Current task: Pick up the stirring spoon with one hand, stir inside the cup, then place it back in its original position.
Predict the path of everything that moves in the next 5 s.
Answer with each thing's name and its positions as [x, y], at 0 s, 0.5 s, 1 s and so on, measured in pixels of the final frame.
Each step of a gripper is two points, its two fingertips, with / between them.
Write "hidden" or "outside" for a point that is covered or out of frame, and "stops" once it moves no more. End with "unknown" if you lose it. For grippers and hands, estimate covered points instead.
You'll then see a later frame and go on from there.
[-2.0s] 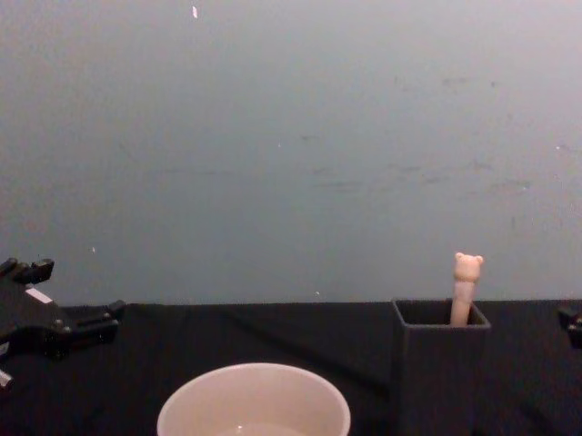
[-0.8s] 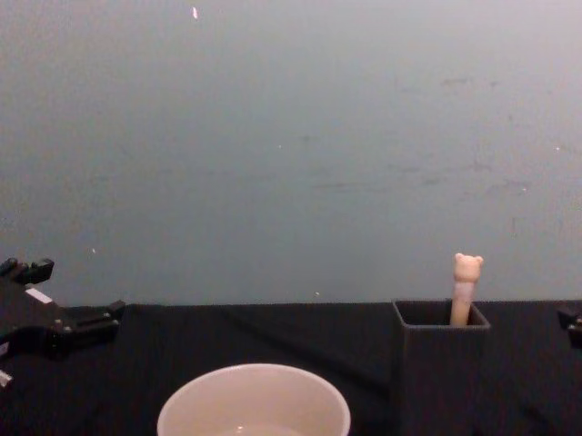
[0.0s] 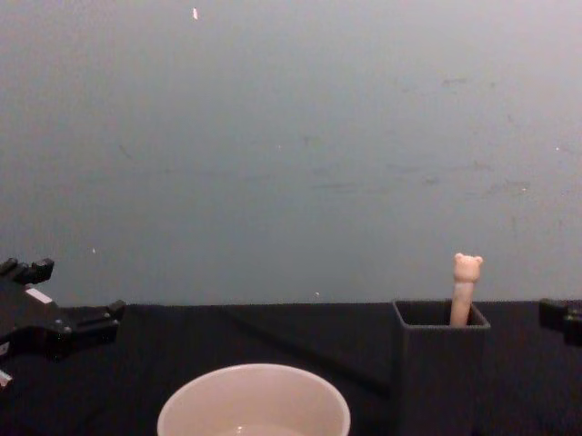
metal spoon with pink bear handle: [454, 350] [454, 350] [454, 350] [454, 350] [454, 350] [454, 350] [454, 350] [463, 347] [467, 346] [465, 341] [461, 302]
black rectangular utensil holder: [439, 374] [439, 374] [439, 374] [439, 374] [439, 374] [439, 374] [439, 374] [446, 372] [449, 371] [455, 371] [439, 374]
robot's right gripper: [548, 311]/outside [500, 308]/[550, 278] [460, 298]/[510, 271] [445, 291]/[495, 267] [442, 289]/[492, 266] [442, 288]/[492, 265] [446, 286]/[487, 267] [459, 280]/[477, 272] [464, 279]/[476, 274] [461, 273]/[473, 268] [463, 229]/[474, 226]

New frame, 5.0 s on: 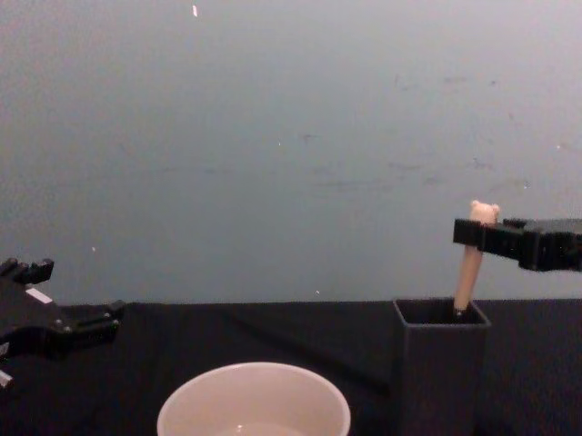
metal spoon with pink bear handle: [461, 302] [459, 237] [431, 182] [364, 232] [305, 298] [256, 354] [226, 378] [239, 363] [293, 348] [294, 383] [250, 396]
robot's right gripper: [463, 229]/[474, 226] [470, 162]/[482, 161] [450, 93]/[462, 95] [373, 144]/[385, 144] [301, 208]/[314, 204] [240, 272]/[255, 264] [211, 298]/[227, 289] [225, 289]/[240, 281] [278, 273]/[292, 266] [295, 296]/[308, 288] [237, 313]/[252, 304]

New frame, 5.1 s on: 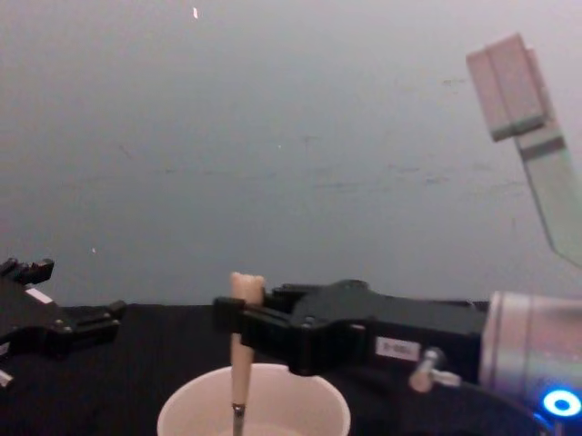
metal spoon with pink bear handle: [239, 398] [261, 383] [283, 368] [305, 353] [270, 388] [223, 351] [259, 322] [280, 360] [249, 382] [228, 348] [261, 332]
robot's right gripper: [225, 310]/[240, 301] [202, 288]/[218, 280] [241, 263]/[256, 258] [285, 274]/[299, 268] [250, 299]/[265, 290] [204, 268]/[220, 261] [242, 245]/[258, 241] [271, 271]/[286, 265] [225, 297]/[240, 289] [203, 269]/[219, 263] [251, 256]/[267, 251]

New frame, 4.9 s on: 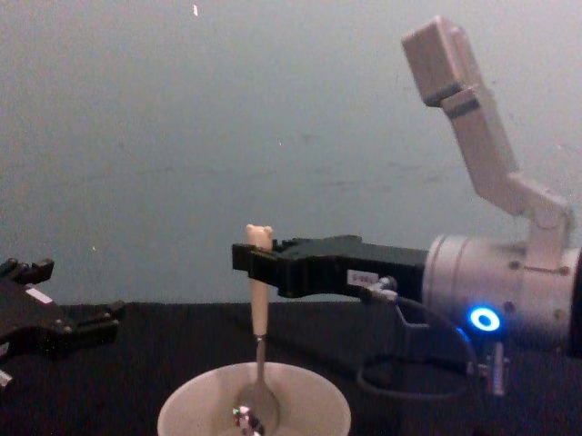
metal spoon with pink bear handle: [259, 332] [268, 333] [277, 335] [306, 250] [376, 176] [448, 178] [462, 219] [449, 253] [442, 291] [442, 319] [450, 325]
robot's right gripper: [242, 255]/[258, 251] [269, 262]/[284, 257] [262, 249]/[277, 245] [298, 166]/[313, 166] [380, 91]/[394, 96] [452, 93]/[465, 98] [463, 137]/[475, 140] [447, 176]/[459, 178] [438, 218]/[451, 219] [444, 248]/[457, 249] [454, 255]/[467, 256]

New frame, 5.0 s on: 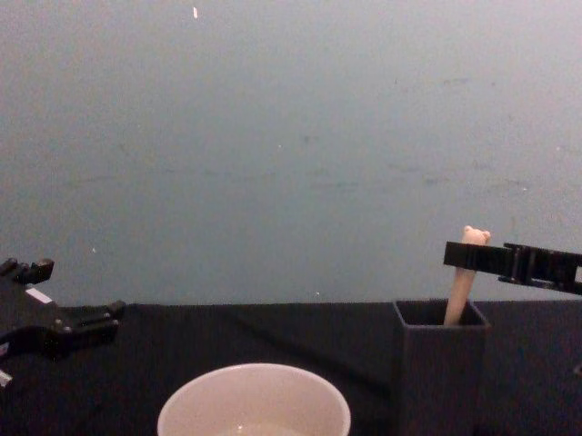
metal spoon with pink bear handle: [450, 325] [453, 331] [453, 331] [448, 351] stops
robot's right gripper: [454, 255]/[467, 256] [458, 262]/[471, 263] [455, 260]/[471, 262] [440, 258]/[481, 262] [434, 258]/[489, 263] [434, 258]/[489, 263] [434, 258]/[489, 263] [454, 207]/[509, 219] [517, 218]/outside [524, 325]/outside [525, 338]/outside

